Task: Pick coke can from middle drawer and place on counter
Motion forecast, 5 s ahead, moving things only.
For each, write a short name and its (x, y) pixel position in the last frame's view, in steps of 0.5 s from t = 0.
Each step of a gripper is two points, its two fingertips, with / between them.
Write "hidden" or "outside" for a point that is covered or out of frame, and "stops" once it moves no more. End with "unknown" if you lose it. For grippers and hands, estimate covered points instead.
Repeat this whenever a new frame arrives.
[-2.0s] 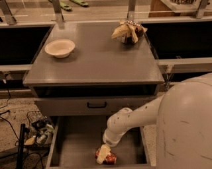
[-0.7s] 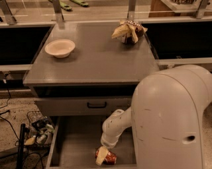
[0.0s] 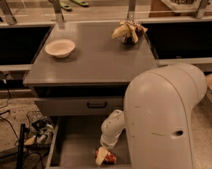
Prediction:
red coke can: (106, 156) (106, 156) (106, 156) (106, 156) (106, 156) (107, 155) (108, 155) (108, 155) (108, 155) (110, 153) (118, 145)
robot gripper: (98, 164)/(107, 145) (97, 165)/(106, 145) (97, 163)/(106, 145) (97, 163)/(106, 145) (99, 163)/(107, 146) (101, 160)/(107, 148) (102, 159)/(107, 150) (102, 159)/(107, 150) (102, 159)/(107, 150) (104, 157)/(109, 147) (112, 149)/(117, 139)

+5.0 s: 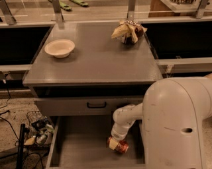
red coke can: (118, 145) (120, 143) (121, 142) (122, 141) (124, 138) (128, 135) (130, 131) (132, 129) (132, 128) (139, 121) (145, 114)
robot gripper: (112, 149)/(117, 139) (113, 148)/(119, 138) (115, 146)/(120, 136) (115, 145)/(121, 135) (118, 143)/(123, 133) (121, 139)/(127, 129) (123, 136)/(129, 125) (124, 134)/(130, 123) (125, 133)/(131, 122) (131, 127)/(137, 115) (136, 120)/(143, 107)

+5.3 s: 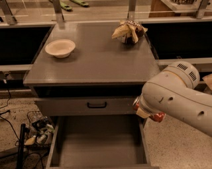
red coke can: (149, 109) (147, 106) (143, 98) (143, 94) (143, 91) (153, 84) (153, 80) (148, 76) (141, 70) (140, 68) (136, 64)
robot gripper: (140, 116)/(147, 102) (138, 112)/(146, 98) (135, 104)/(142, 90) (135, 100)/(142, 86) (135, 99)/(142, 84) (145, 92)/(152, 76) (145, 88)/(152, 71) (140, 83)/(146, 68) (133, 77)/(139, 62) (133, 76)/(138, 61) (129, 71)/(134, 56)

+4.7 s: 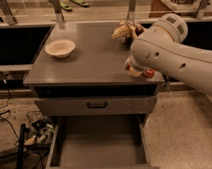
red coke can: (140, 67) (134, 62) (132, 61) (133, 60) (131, 61) (131, 62) (131, 61) (128, 62) (127, 63) stops
robot gripper: (132, 75)/(138, 60) (127, 70)/(132, 55) (126, 68)/(131, 53) (127, 68)/(132, 52) (125, 69)/(130, 53) (124, 70)/(129, 53) (124, 70)/(129, 53) (122, 71)/(126, 55) (121, 72)/(125, 55) (121, 72)/(124, 56) (120, 72)/(123, 56)

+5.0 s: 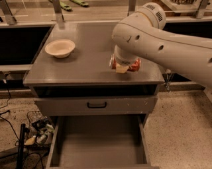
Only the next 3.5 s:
red coke can: (125, 63) (124, 66) (122, 68) (122, 69) (122, 69) (122, 69) (121, 68) (121, 67)
robot gripper: (120, 72)/(123, 56) (119, 75)/(121, 59) (118, 77)/(120, 61) (117, 78)/(119, 62) (117, 78)/(119, 62) (117, 78)/(119, 62) (117, 84)/(119, 58) (117, 90)/(120, 53)

